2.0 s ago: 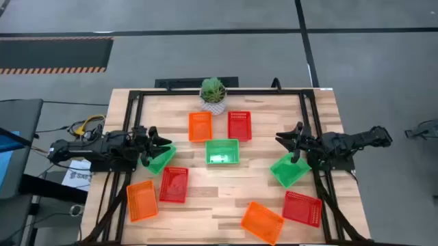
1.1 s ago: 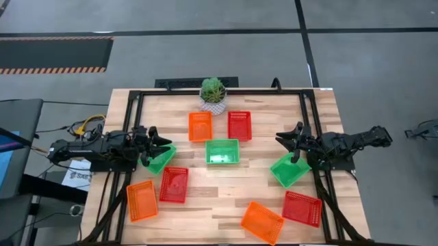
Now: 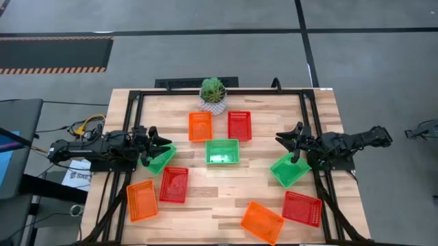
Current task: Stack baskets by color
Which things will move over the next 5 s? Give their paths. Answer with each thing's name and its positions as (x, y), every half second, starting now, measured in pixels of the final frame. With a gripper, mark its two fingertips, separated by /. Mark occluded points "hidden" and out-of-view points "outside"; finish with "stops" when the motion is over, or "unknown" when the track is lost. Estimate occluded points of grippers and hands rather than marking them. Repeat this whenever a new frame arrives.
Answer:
red plastic basket: (174, 184) (174, 184) (174, 184) (174, 184) (174, 184) (174, 184) (174, 184) (174, 184) (174, 185) (194, 185) (202, 184)
robot's left gripper: (171, 143)/(170, 148) (171, 142)/(170, 146) (170, 136)/(170, 139) (168, 129)/(166, 129) (149, 115)/(144, 116) (168, 156)/(169, 158) (173, 169)/(177, 173) (178, 173)/(180, 176) (182, 182)/(182, 182) (206, 183)/(206, 183) (225, 185)/(225, 185)
robot's right gripper: (275, 138)/(276, 133) (275, 138)/(276, 133) (276, 137)/(276, 133) (279, 132)/(278, 130) (294, 120)/(292, 118) (267, 134)/(268, 129) (250, 148)/(252, 143) (249, 154)/(251, 149) (247, 154)/(249, 150) (248, 163)/(250, 158) (246, 164)/(249, 160)

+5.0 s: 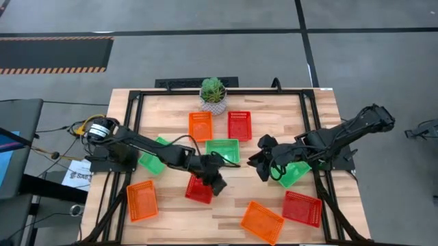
red plastic basket: (202, 184) (202, 184) (202, 183) (202, 183) (202, 182) (202, 182) (202, 182) (204, 191) (208, 194) (225, 162) (244, 122)
robot's left gripper: (225, 185)/(225, 185) (183, 160)/(183, 160) (173, 151)/(173, 151) (172, 152)/(172, 152) (173, 151)/(173, 151) (173, 151)/(173, 151) (173, 150)/(173, 150) (173, 150)/(173, 150) (173, 150)/(173, 150) (174, 148)/(174, 148) (174, 144)/(174, 144)
robot's right gripper: (246, 164)/(249, 160) (229, 178)/(232, 176) (216, 187)/(219, 185) (213, 184)/(221, 181) (211, 180)/(218, 179) (212, 179)/(218, 178) (213, 178)/(218, 176) (211, 183)/(216, 181) (213, 185)/(214, 185) (237, 136)/(237, 135) (249, 114)/(250, 114)

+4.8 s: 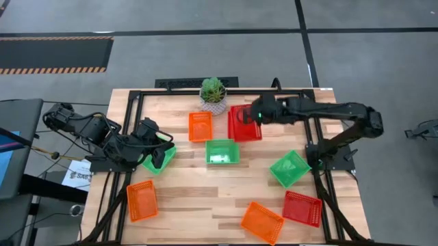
robot's left gripper: (174, 144)/(174, 144) (174, 143)/(174, 143) (174, 142)/(174, 142) (174, 141)/(174, 141) (174, 141)/(174, 141) (174, 141)/(174, 141) (174, 141)/(174, 141) (174, 142)/(174, 142) (163, 161)/(163, 161) (146, 189)/(146, 189) (152, 198)/(152, 198)
robot's right gripper: (254, 115)/(254, 115) (248, 115)/(249, 115) (247, 113)/(248, 113) (247, 116)/(248, 116) (246, 115)/(247, 115) (248, 118)/(250, 118) (247, 117)/(250, 118) (246, 117)/(251, 117) (247, 119)/(253, 118) (248, 133)/(253, 131) (245, 140)/(250, 137)

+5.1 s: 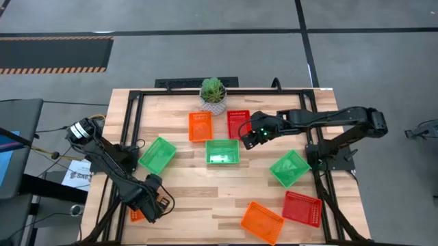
orange plastic basket: (143, 201) (166, 193) (182, 187) (186, 187) (189, 187) (199, 188) (216, 189) (216, 189) (216, 189) (218, 190) (220, 192)
robot's left gripper: (154, 198)/(154, 198) (178, 190)/(178, 190) (198, 175)/(198, 175) (189, 174)/(189, 174) (187, 179)/(187, 179) (214, 187)/(214, 187) (224, 185)/(224, 185) (208, 169)/(208, 169) (194, 155)/(194, 155) (191, 154)/(191, 154) (190, 156)/(190, 156)
robot's right gripper: (245, 140)/(250, 138) (244, 140)/(249, 138) (244, 142)/(249, 139) (245, 143)/(249, 141) (245, 143)/(249, 141) (245, 146)/(249, 144) (246, 156)/(250, 154) (239, 179)/(244, 177) (227, 185)/(235, 181) (226, 187)/(233, 184) (229, 187)/(231, 185)

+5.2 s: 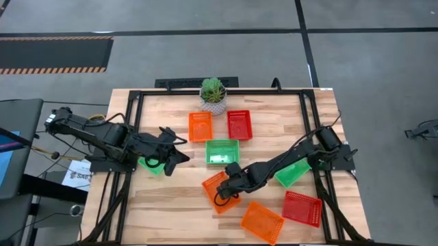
orange plastic basket: (221, 192) (213, 167) (206, 133) (203, 121) (201, 121) (200, 121) (200, 122) (200, 123) stops
robot's left gripper: (189, 158)/(189, 158) (180, 146)/(180, 146) (171, 133)/(171, 133) stops
robot's right gripper: (229, 186)/(230, 186) (224, 164)/(224, 164) (214, 126)/(214, 126) (210, 122)/(210, 122) (211, 120)/(211, 120) (209, 118)/(210, 118) (209, 120)/(210, 120) (210, 120)/(211, 120) stops

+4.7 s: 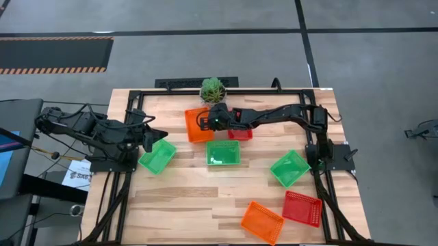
green plastic basket: (157, 155) (157, 155) (157, 155) (157, 155) (159, 156) (178, 170) (197, 181) (210, 183) (218, 184) (218, 184) (220, 191)
robot's left gripper: (168, 133)/(168, 133) (168, 133)/(168, 133) (167, 136)/(167, 136) (156, 149)/(156, 149) (161, 160)/(161, 160) (184, 179)/(184, 179) (212, 196)/(212, 196) (219, 202)/(219, 202) (211, 180)/(211, 180) (200, 163)/(200, 163) (199, 164)/(199, 164)
robot's right gripper: (207, 122)/(210, 122) (207, 122)/(210, 122) (204, 118)/(212, 117) (221, 122)/(229, 119) (228, 146)/(236, 141) (231, 161)/(238, 157) (234, 171)/(241, 166) (242, 174)/(250, 170) (234, 185)/(242, 181) (228, 188)/(236, 185) (230, 188)/(232, 187)

